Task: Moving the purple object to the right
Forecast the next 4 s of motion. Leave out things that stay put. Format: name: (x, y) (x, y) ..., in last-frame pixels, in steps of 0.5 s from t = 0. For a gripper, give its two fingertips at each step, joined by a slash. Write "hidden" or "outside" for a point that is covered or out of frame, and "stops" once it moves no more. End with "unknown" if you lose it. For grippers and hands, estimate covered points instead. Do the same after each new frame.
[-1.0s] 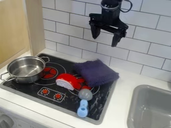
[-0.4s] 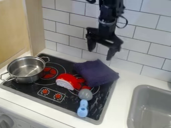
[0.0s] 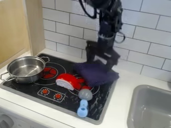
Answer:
purple cloth: (96, 73) (96, 73) (101, 76) (107, 79) (113, 83) (116, 86) (117, 87) (115, 87) (115, 87)
black robot gripper: (89, 63)/(106, 72) (92, 66)/(108, 75) (97, 70)/(113, 79) (102, 74)/(118, 84) (108, 78)/(124, 89) (111, 81)/(128, 93) (113, 83)/(131, 95) (115, 80)/(133, 95) (117, 73)/(135, 87)

